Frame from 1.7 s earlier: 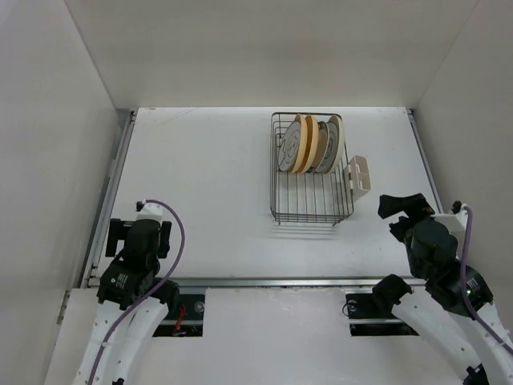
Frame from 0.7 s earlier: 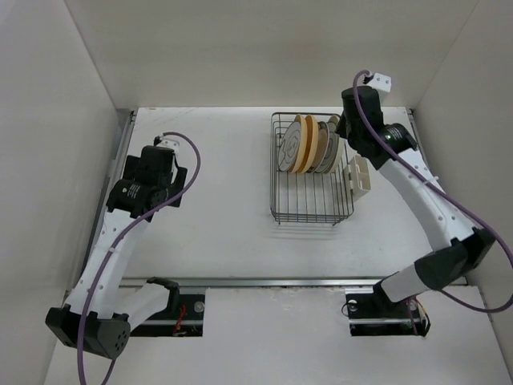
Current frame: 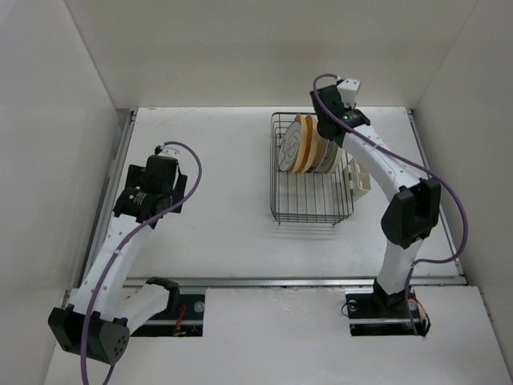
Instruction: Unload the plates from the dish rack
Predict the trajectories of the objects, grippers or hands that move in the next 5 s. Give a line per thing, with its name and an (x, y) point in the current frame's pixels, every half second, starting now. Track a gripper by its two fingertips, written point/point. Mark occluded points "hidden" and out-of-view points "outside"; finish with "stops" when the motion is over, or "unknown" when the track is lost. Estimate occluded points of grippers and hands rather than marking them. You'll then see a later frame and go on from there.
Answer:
cream plate: (334, 144) (334, 144) (341, 134) (361, 101) (308, 86) (252, 164) (237, 189) (231, 191) (222, 192) (218, 198) (215, 201)
robot's left gripper: (134, 196)/(168, 201) (132, 197)/(167, 202) (132, 197)/(166, 202) (133, 195)/(167, 201) (152, 181)/(187, 186) (186, 179)/(215, 184) (199, 188)/(210, 189) (203, 192)/(206, 192) (191, 190)/(193, 190) (192, 199)/(194, 199) (184, 207)/(199, 203)
robot's right gripper: (339, 126)/(345, 128) (347, 131)/(347, 131) (350, 127)/(350, 127) (377, 98)/(377, 98) (350, 79)/(350, 79) (272, 164)/(272, 164) (261, 170)/(261, 170) (256, 168)/(261, 166) (284, 128)/(307, 130) (337, 128)/(353, 134) (342, 138)/(353, 142)

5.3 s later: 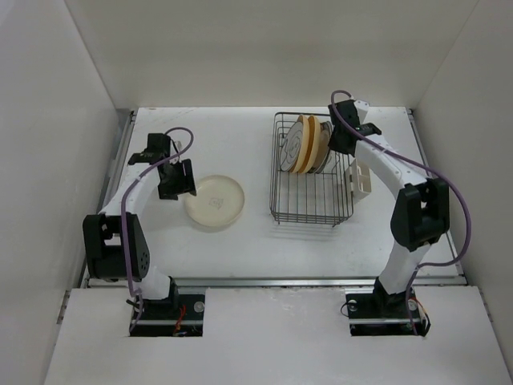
white plate with thin dark rim: (329, 148) (329, 148) (329, 148) (335, 142) (351, 119) (249, 158) (220, 193) (220, 193) (188, 174) (155, 178) (148, 194)
robot's left gripper: (179, 198)/(195, 194) (175, 194)/(192, 190) (172, 194)/(189, 190) (169, 194)/(187, 191) (173, 187)/(193, 185) (179, 177)/(206, 181) (194, 189)/(204, 190) (199, 194)/(202, 194) (170, 180)/(173, 179) (137, 192)/(139, 190) (139, 206)/(141, 204)
robot's right gripper: (339, 146)/(340, 147) (345, 130)/(356, 134) (338, 137)/(348, 140) (345, 141)/(345, 141) (378, 109)/(378, 109) (263, 152)/(263, 152) (235, 180)/(235, 180) (233, 180)/(238, 176) (246, 152)/(261, 151) (315, 126)/(329, 131) (330, 139)/(342, 145)

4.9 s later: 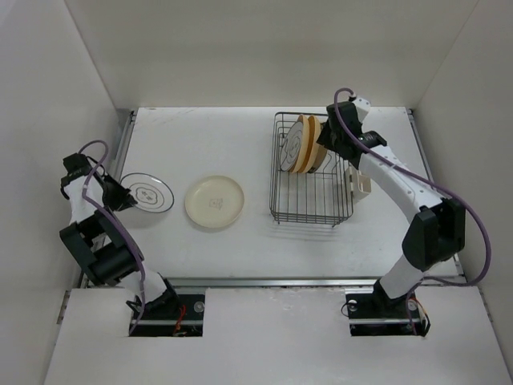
white plate with thin dark rim: (147, 192) (151, 197) (155, 202) (155, 202) (155, 202) (155, 202) (155, 202) (155, 202) (155, 202) hidden hidden
plate with green lettered rim: (320, 147) (321, 146) (323, 144) hidden (240, 131) (222, 171) (208, 185) (176, 184) (151, 194) (153, 200) (155, 201)
robot's left gripper: (135, 204)/(136, 202) (137, 220)/(145, 211) (132, 223)/(142, 210) (127, 204)/(141, 193) (179, 181)/(197, 178) (183, 185)/(199, 183) (191, 186)/(193, 185) (151, 183)/(153, 182) (132, 202)/(134, 200) (127, 221)/(144, 206) (123, 216)/(142, 202)
robot's right gripper: (325, 137)/(337, 142) (327, 146)/(336, 150) (334, 144)/(335, 144) (364, 119)/(365, 119) (269, 115)/(269, 115) (224, 183)/(225, 182) (224, 180)/(228, 178) (231, 152)/(247, 148) (252, 142)/(271, 139) (276, 135)/(300, 136) (317, 130)/(333, 135)

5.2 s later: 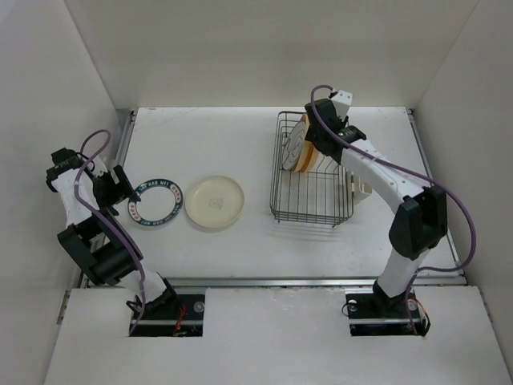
yellow plate: (313, 144) (314, 141) (320, 118) (311, 96) (217, 184) (214, 199) stops
robot's right gripper: (316, 133)/(329, 137) (324, 139)/(328, 140) (337, 116)/(340, 116) (326, 85)/(330, 85) (232, 174)/(234, 173) (224, 187)/(237, 182) (231, 176)/(250, 168) (302, 108)/(324, 113) (310, 136)/(315, 137) (314, 129)/(322, 131) (311, 131)/(326, 133)

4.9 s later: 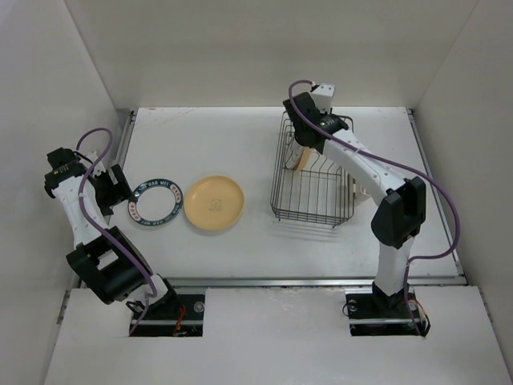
yellow plate: (305, 142) (305, 142) (305, 142) (308, 136) (311, 131) (336, 105) (274, 101) (214, 186) (213, 201) stops
robot's right gripper: (314, 130)/(322, 132) (310, 125)/(327, 128) (312, 136)/(316, 136) (316, 126)/(320, 126) (324, 122)/(327, 122) (348, 105)/(349, 105) (301, 91)/(302, 91) (230, 168)/(231, 168) (228, 186)/(243, 178) (258, 127)/(279, 126) (307, 134)/(320, 137)

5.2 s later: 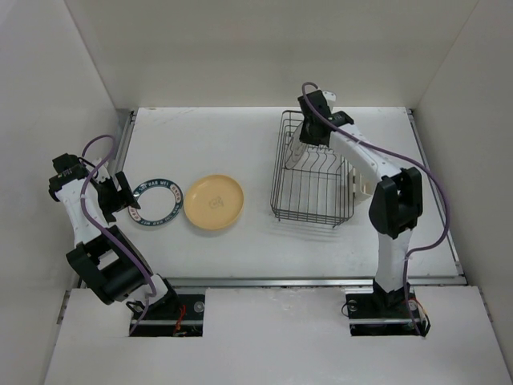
white plate with thin dark rim: (297, 144) (303, 137) (291, 134) (204, 171) (187, 196) (184, 191) (164, 193) (148, 202) (154, 201) stops
robot's left gripper: (117, 218)/(139, 206) (117, 218)/(140, 206) (130, 208)/(155, 197) (152, 192)/(172, 189) (163, 196)/(174, 195) (172, 196)/(174, 195) (135, 199)/(137, 197) (127, 217)/(142, 203) (118, 219)/(141, 208) (88, 231)/(117, 217) (82, 231)/(110, 217)
robot's right gripper: (309, 140)/(309, 140) (319, 124)/(319, 124) (311, 115)/(311, 115) (215, 172)/(215, 172) (200, 182)/(200, 182) (200, 180)/(204, 177) (207, 169)/(220, 166) (214, 163)/(227, 160) (225, 157)/(240, 154) (367, 134)/(393, 151) (381, 139)/(407, 158)

